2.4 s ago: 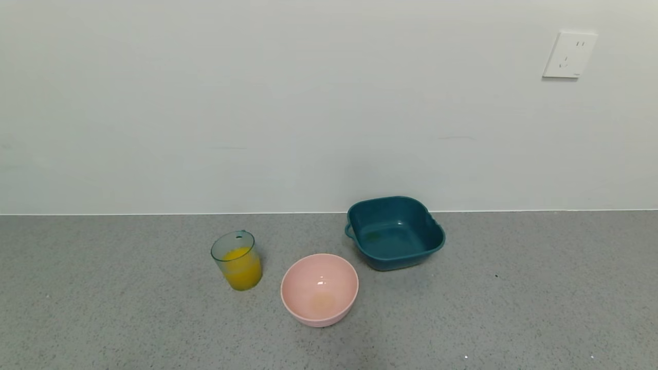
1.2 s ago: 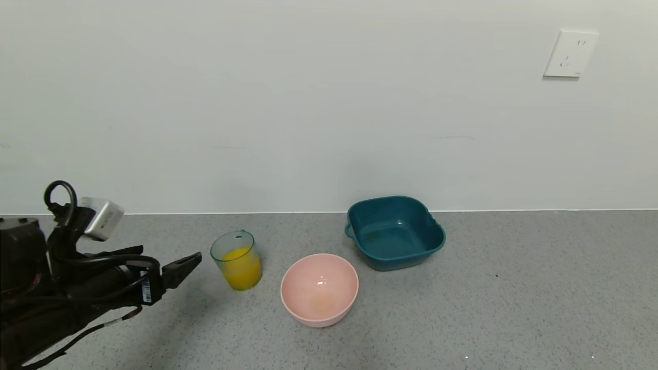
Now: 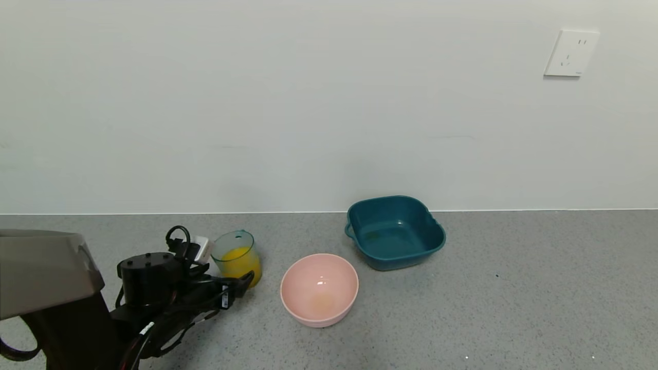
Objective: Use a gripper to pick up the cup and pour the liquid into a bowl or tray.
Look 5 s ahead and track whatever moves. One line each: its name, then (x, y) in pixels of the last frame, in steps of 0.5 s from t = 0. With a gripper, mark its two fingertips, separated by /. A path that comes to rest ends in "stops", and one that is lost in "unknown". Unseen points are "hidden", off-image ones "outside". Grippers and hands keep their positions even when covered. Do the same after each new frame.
translucent blue cup: (237, 260) (237, 260) (238, 259) (238, 255) (236, 251) (234, 247) (235, 244) (237, 244) (240, 243) (246, 241) (255, 240)
robot's left gripper: (206, 266)/(249, 273) (216, 259)/(257, 265) (221, 255)/(261, 261) (226, 255)/(257, 259) (225, 254)/(255, 258) (223, 250)/(253, 254) (225, 239)/(257, 247) (220, 237)/(251, 253) (219, 237)/(246, 259) (230, 231)/(255, 258) (237, 226)/(258, 257)

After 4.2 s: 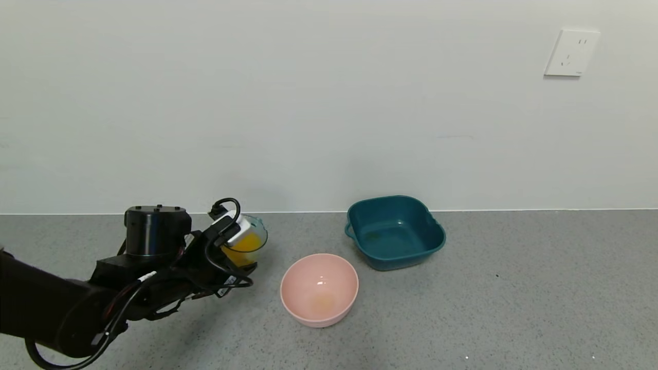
translucent blue cup: (241, 243) (249, 241) (258, 240) (266, 246) (271, 249) (272, 248) (270, 246) (264, 247) (261, 248) (264, 246) (266, 241)
robot's left gripper: (223, 237)/(249, 261) (235, 230)/(258, 258) (238, 226)/(257, 258) (249, 230)/(262, 263) (254, 230)/(264, 264) (256, 225)/(261, 260) (254, 220)/(252, 257) (259, 221)/(253, 258) (260, 223)/(251, 260) (262, 220)/(254, 257) (258, 213)/(258, 250)

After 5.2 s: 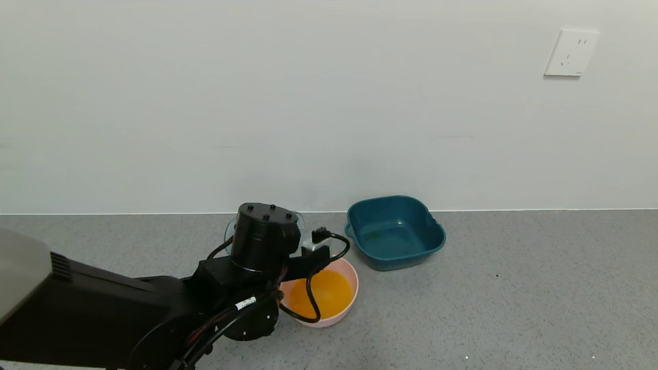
translucent blue cup: (266, 238) (261, 234) (251, 224) (235, 219) (219, 213) (208, 210) (219, 222) (229, 234) (237, 245) stops
robot's left gripper: (256, 213)/(262, 250) (242, 219)/(263, 251) (224, 218)/(258, 241) (214, 221)/(255, 234) (201, 217)/(241, 223) (194, 214)/(232, 217) (201, 221)/(237, 224) (213, 233)/(246, 236) (221, 249)/(252, 252) stops

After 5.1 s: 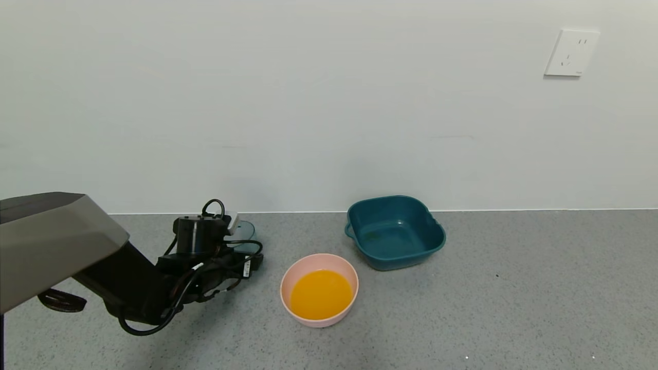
robot's left gripper: (220, 251)/(257, 255) (216, 252)/(256, 256) (198, 265)/(243, 270) (172, 279)/(224, 285) (159, 289)/(214, 297) (140, 306)/(198, 317) (116, 338)/(172, 356) outside outside outside outside

